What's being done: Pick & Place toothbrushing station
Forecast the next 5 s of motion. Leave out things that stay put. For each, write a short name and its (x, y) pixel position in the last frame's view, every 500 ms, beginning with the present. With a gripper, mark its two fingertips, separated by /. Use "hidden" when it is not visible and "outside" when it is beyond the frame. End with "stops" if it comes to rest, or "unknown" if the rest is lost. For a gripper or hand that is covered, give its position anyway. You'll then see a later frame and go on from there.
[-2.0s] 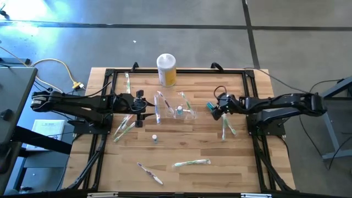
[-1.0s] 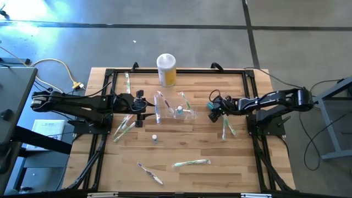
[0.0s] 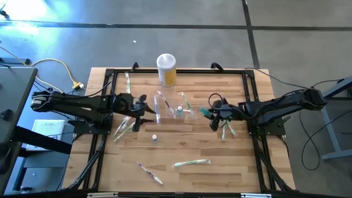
teal toothpaste tube: (208, 114) (203, 120) (198, 126) (193, 133) stops
robot's left gripper: (156, 114)/(155, 122) (166, 121)/(163, 128) (174, 127)/(173, 132) (182, 130)/(180, 134) (186, 132)/(184, 136) (189, 130)/(186, 134) (189, 131)/(185, 136) stops
robot's right gripper: (204, 115)/(206, 112) (200, 125)/(201, 120) (196, 131)/(196, 127) (191, 137)/(190, 133) stops

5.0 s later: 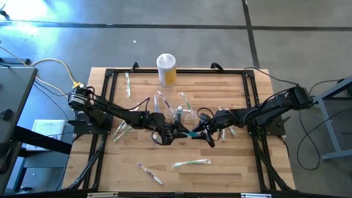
teal toothpaste tube: (193, 135) (193, 135) (189, 132) (184, 129) (182, 126) (185, 124) (186, 124) (186, 123) (186, 123) (186, 122) (189, 118)
robot's left gripper: (190, 133)/(188, 136) (190, 133)/(188, 136) (189, 131)/(188, 133) (181, 123)/(180, 126) (178, 122)/(177, 125) (180, 120)/(179, 124) (181, 120)/(181, 124) (181, 120)/(181, 123) (181, 114)/(181, 124) (178, 109)/(178, 120) (161, 107)/(160, 117)
robot's right gripper: (191, 138)/(190, 134) (192, 139)/(190, 135) (189, 135)/(189, 127) (190, 135)/(189, 124) (188, 132)/(188, 121) (189, 132)/(189, 120) (189, 131)/(189, 120) (189, 127)/(189, 123) (189, 127)/(189, 123) (189, 127)/(190, 123) (192, 122)/(193, 118)

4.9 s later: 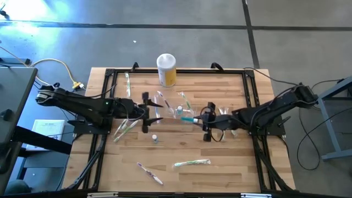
teal toothpaste tube: (189, 119) (186, 112) (184, 112) stops
robot's left gripper: (163, 107)/(163, 117) (156, 110)/(155, 120) (152, 104)/(152, 113) stops
robot's right gripper: (193, 123)/(193, 120) (189, 114)/(189, 111) (184, 115)/(184, 111) (186, 114)/(187, 111) (187, 112)/(188, 109) (186, 114)/(186, 111) (185, 114)/(185, 111) stops

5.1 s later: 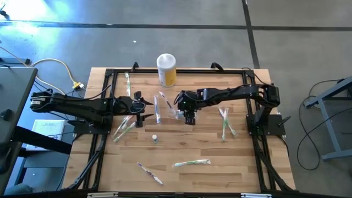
wrapped green toothbrush: (224, 124) (224, 124) (224, 124) (224, 124) (224, 124) (224, 124) (224, 124) (224, 122) (216, 120) (195, 122) (178, 127)
robot's left gripper: (153, 104)/(154, 113) (153, 104)/(154, 113) (153, 105)/(153, 114) (153, 108)/(153, 117) (154, 109)/(153, 118) (153, 110)/(152, 119) (153, 109)/(153, 118) (154, 115)/(152, 124) (155, 115)/(153, 124) (156, 119)/(154, 126) (158, 118)/(155, 124)
robot's right gripper: (183, 114)/(183, 109) (184, 114)/(184, 110) (193, 117)/(194, 113) (218, 126)/(220, 122) (221, 133)/(224, 130) (223, 133)/(227, 130) (224, 134)/(228, 132) (225, 131)/(225, 131) (228, 127)/(228, 127) (203, 119)/(203, 119) (184, 120)/(184, 120)

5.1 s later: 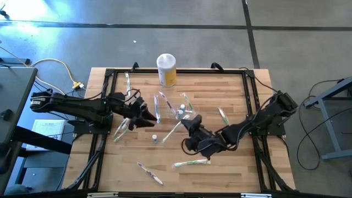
wrapped green toothbrush: (175, 129) (165, 131) (162, 130) (161, 129) (161, 130) (161, 129) (161, 129) (162, 126) (161, 120) (161, 114) (165, 109)
robot's left gripper: (157, 120)/(154, 125) (160, 123)/(158, 127) (164, 125)/(162, 129) (165, 123)/(162, 128) (166, 122)/(163, 128) (167, 120)/(164, 125) (166, 122)/(165, 123) (165, 123)/(165, 123) (166, 121)/(165, 122) (163, 115)/(163, 115) (165, 104)/(165, 104)
robot's right gripper: (182, 121)/(182, 121) (169, 122)/(169, 122) (168, 117)/(168, 117) (166, 120)/(166, 120) (166, 119)/(165, 119) (165, 118)/(165, 118) (165, 118)/(165, 118) (166, 118)/(165, 118) (171, 117)/(171, 114) (183, 112)/(184, 109) (200, 109)/(204, 105)

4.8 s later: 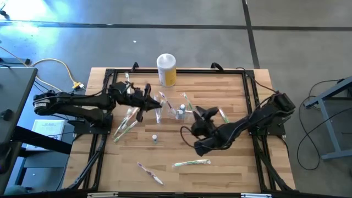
wrapped green toothbrush: (161, 111) (171, 108) (172, 104) (172, 104) (172, 104) (172, 106) (173, 106) (174, 106) (174, 106) (174, 106) (177, 108)
robot's left gripper: (162, 106)/(162, 106) (171, 105)/(171, 105) (172, 98)/(172, 98) (173, 100)/(173, 100) (172, 102)/(172, 103) (173, 103)/(173, 104) (173, 104)/(173, 106) (173, 101)/(172, 106) (173, 100)/(171, 105) (164, 100)/(163, 106) (158, 110)/(156, 115)
robot's right gripper: (194, 110)/(197, 106) (202, 112)/(206, 107) (204, 111)/(208, 107) (204, 111)/(208, 107) (204, 111)/(208, 107) (204, 109)/(208, 106) (204, 108)/(208, 105) (204, 108)/(208, 105) (208, 114)/(212, 110) (206, 130)/(208, 125) (191, 147)/(190, 141)

